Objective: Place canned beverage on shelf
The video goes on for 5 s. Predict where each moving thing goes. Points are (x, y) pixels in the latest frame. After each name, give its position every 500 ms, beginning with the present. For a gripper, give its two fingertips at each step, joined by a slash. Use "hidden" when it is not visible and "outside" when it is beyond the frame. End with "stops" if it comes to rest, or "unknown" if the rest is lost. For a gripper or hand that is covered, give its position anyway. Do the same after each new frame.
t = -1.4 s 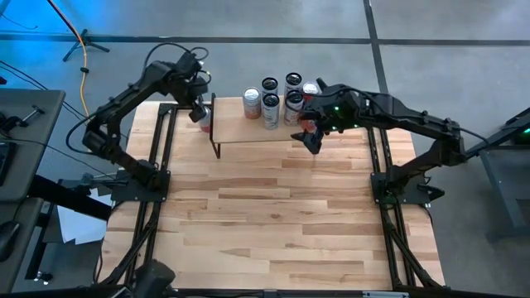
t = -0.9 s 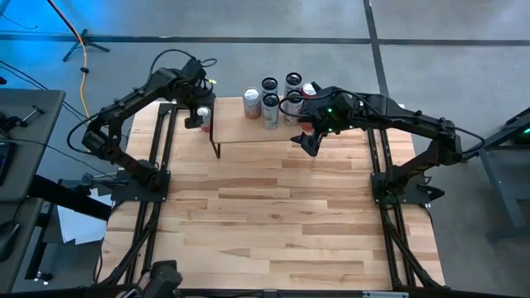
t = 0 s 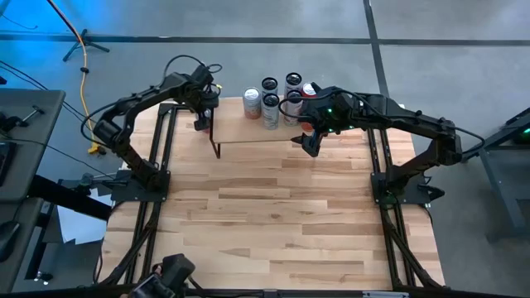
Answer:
silver and pink can: (205, 119) (202, 113) (200, 107) (197, 93) (213, 100) (229, 116) (234, 120) stops
robot's left gripper: (205, 109)/(208, 124) (206, 113)/(208, 124) (195, 107)/(199, 116) (181, 79)/(191, 87) (200, 89)/(208, 97) (223, 105)/(230, 115) (229, 108)/(235, 119) stops

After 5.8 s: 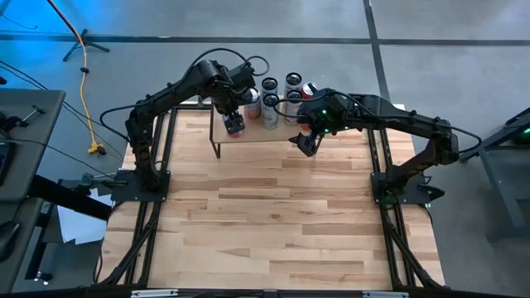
robot's left gripper: (231, 111)/(236, 123) (230, 112)/(235, 124) (228, 112)/(234, 127) (228, 109)/(236, 129) (227, 108)/(235, 127) (213, 87)/(225, 107) (215, 73)/(224, 95) (220, 104)/(227, 123) (212, 103)/(221, 121) (224, 106)/(229, 124) (230, 109)/(235, 126)

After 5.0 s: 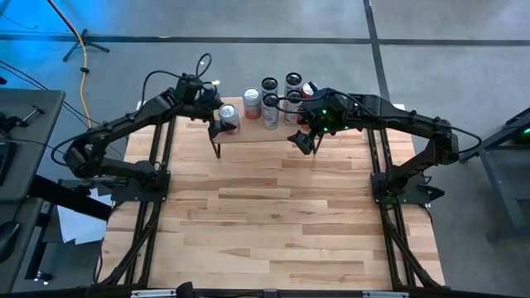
silver and pink can: (229, 119) (229, 118) (229, 118) (231, 119) (234, 124) (236, 126) stops
robot's left gripper: (230, 109)/(235, 126) (230, 111)/(233, 121) (228, 110)/(234, 119) (225, 112)/(237, 118) (229, 117)/(241, 123) (231, 118)/(243, 125) (233, 119)/(246, 127) (234, 119)/(250, 129) (235, 117)/(251, 130) (228, 109)/(243, 124) (231, 115)/(237, 132)

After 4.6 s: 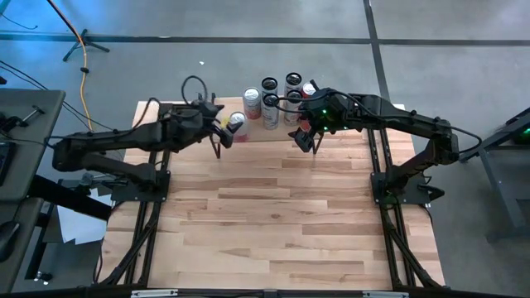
silver and pink can: (238, 127) (238, 127) (238, 127) (239, 128) (240, 127) (241, 126) (246, 119) (251, 120) stops
robot's left gripper: (225, 107)/(241, 121) (230, 112)/(235, 129) (233, 108)/(234, 125) (239, 115)/(238, 133) (245, 119)/(243, 136) (244, 117)/(244, 127) (246, 109)/(252, 119) (247, 109)/(257, 117) (249, 111)/(259, 120) stops

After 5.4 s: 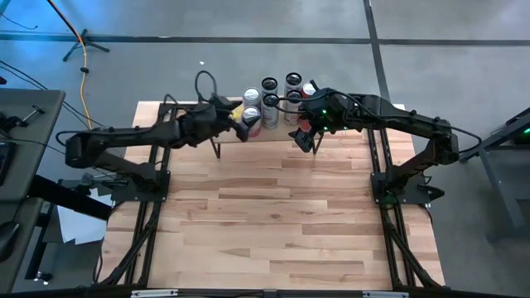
robot's left gripper: (243, 102)/(258, 115) (237, 108)/(245, 124) (246, 132)/(249, 151) (244, 131)/(248, 153) (248, 139)/(250, 147) (251, 138)/(251, 138) (253, 132)/(253, 132) (253, 129)/(253, 129) (252, 125)/(252, 125) (243, 130)/(243, 130) (227, 146)/(227, 146)
robot's right gripper: (289, 134)/(299, 119) (291, 135)/(301, 120) (308, 150)/(316, 133) (308, 155)/(310, 151) (302, 152)/(302, 151) stops

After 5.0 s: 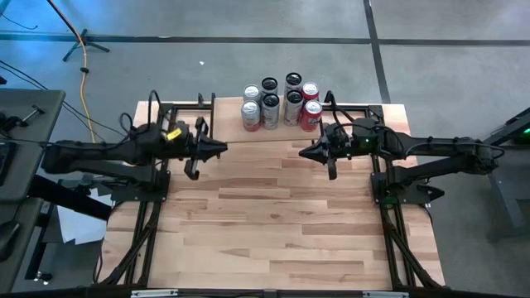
robot's left gripper: (227, 146)/(227, 146) (211, 151)/(211, 151) (201, 155)/(201, 155) (197, 157)/(197, 157) (198, 155)/(198, 155) (202, 157)/(202, 157) (202, 157)/(202, 157) (209, 164)/(209, 164) (210, 169)/(210, 169) stops
robot's right gripper: (299, 153)/(299, 153) (303, 150)/(303, 150) (309, 142)/(309, 142) (309, 142)/(309, 142) (315, 146)/(315, 146) (328, 149)/(328, 149) (328, 151)/(328, 151) (328, 150)/(328, 150) (329, 155)/(329, 155) (336, 158)/(336, 158) (331, 165)/(331, 165)

